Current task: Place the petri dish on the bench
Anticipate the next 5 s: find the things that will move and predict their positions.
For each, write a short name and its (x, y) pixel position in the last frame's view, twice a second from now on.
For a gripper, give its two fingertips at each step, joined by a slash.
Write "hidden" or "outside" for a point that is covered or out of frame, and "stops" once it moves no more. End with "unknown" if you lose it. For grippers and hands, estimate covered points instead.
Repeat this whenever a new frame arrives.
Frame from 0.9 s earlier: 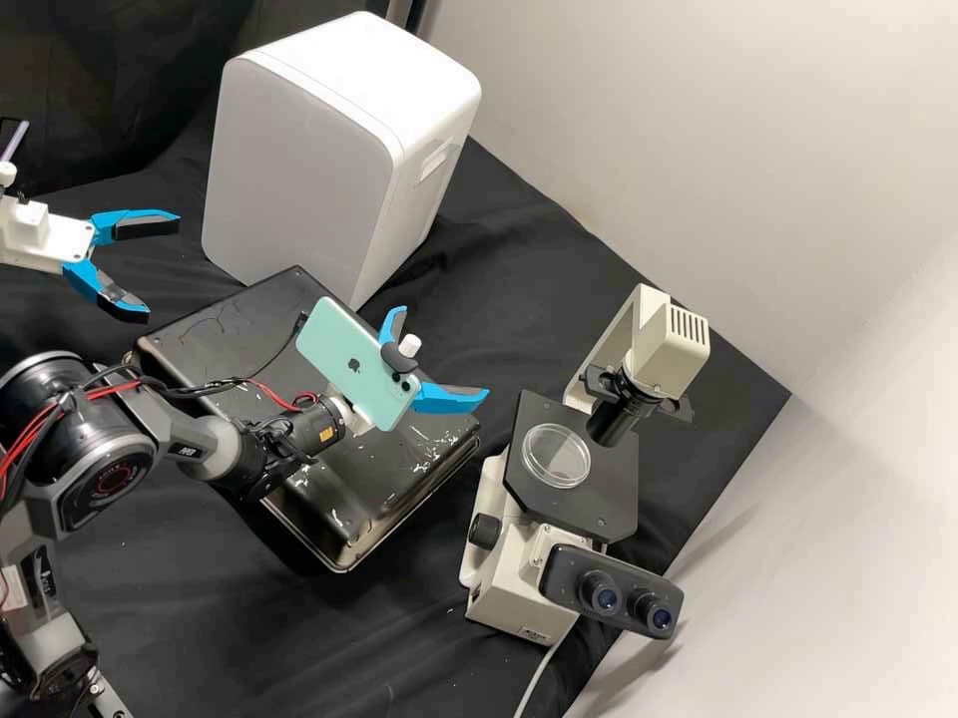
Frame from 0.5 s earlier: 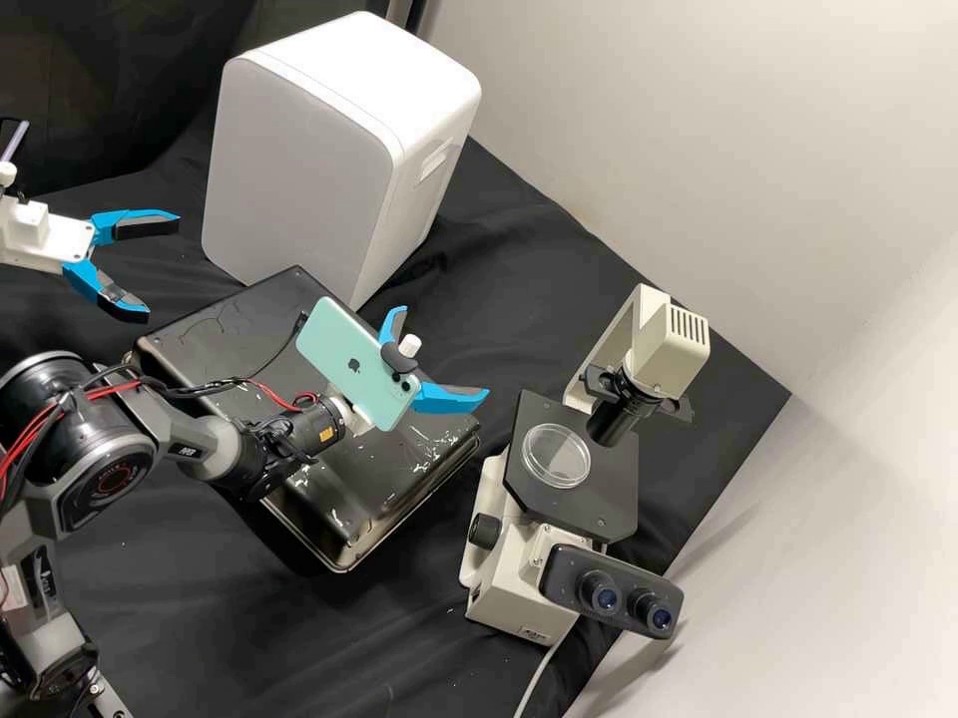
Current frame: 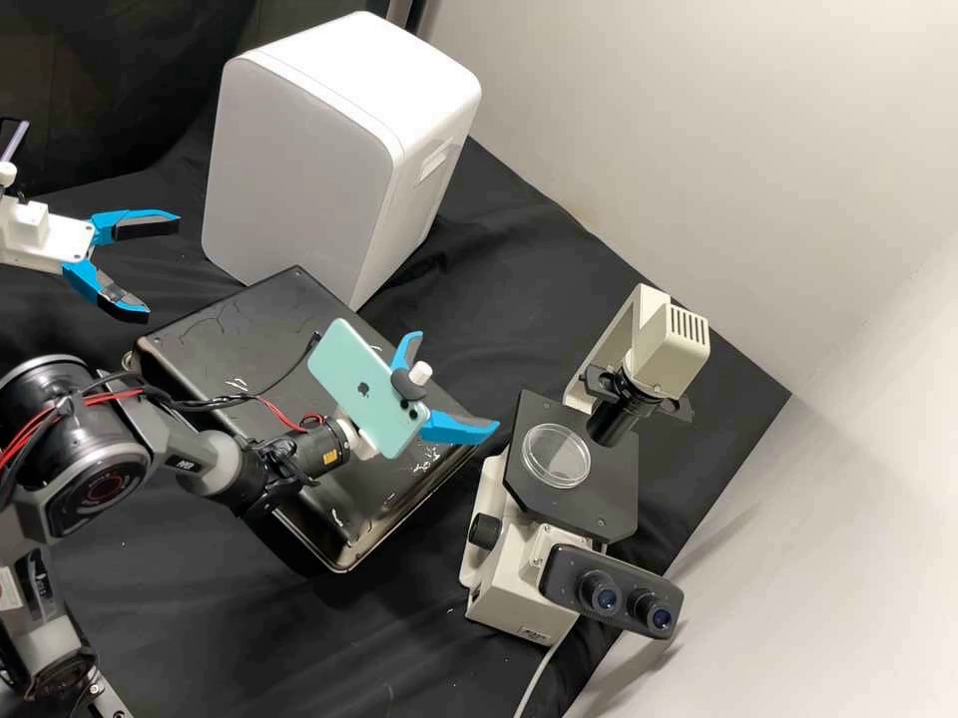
right gripper: (422, 332)/(500, 423) (458, 361)/(530, 465) (478, 376)/(548, 480) (498, 391)/(565, 494) (512, 395)/(578, 501) (521, 395)/(589, 500) (528, 396)/(597, 499) (536, 399)/(604, 500) (541, 402)/(609, 502) (544, 404)/(609, 500) (553, 408)/(607, 492)

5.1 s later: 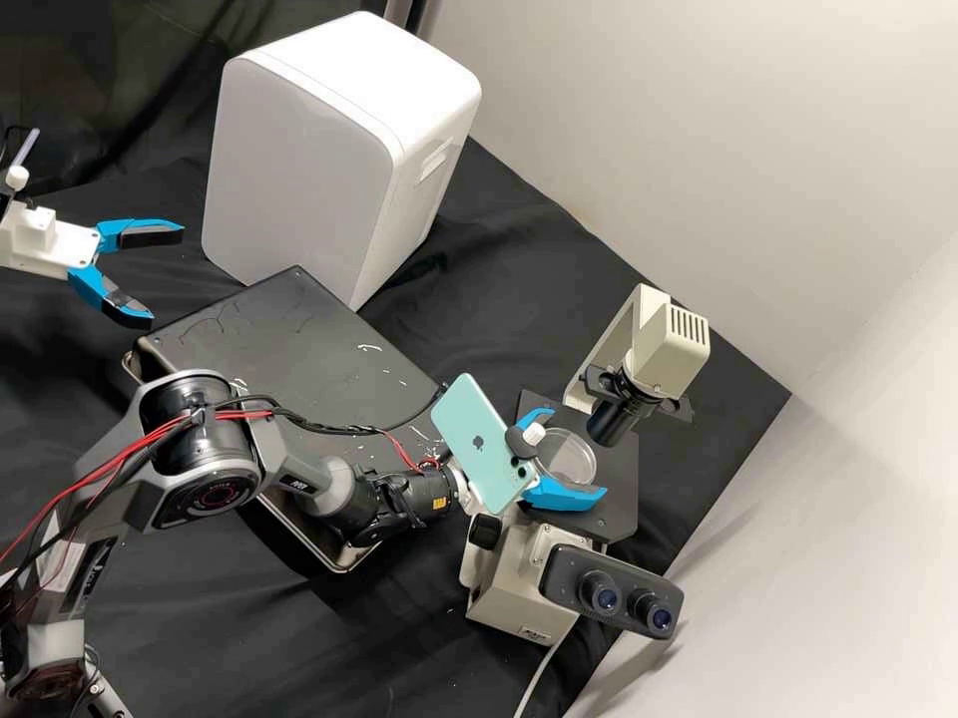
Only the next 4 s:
clear petri dish: (563, 459) (566, 461) (559, 461) (531, 452) (486, 420) (443, 392) (405, 372) (382, 394) (382, 398)
right gripper: (555, 410)/(606, 489) (559, 413)/(605, 486) (552, 414)/(597, 486) (524, 404)/(570, 478) (478, 371)/(527, 446) (434, 343)/(487, 415) (393, 324)/(449, 390) (376, 348)/(425, 411) (374, 352)/(425, 416)

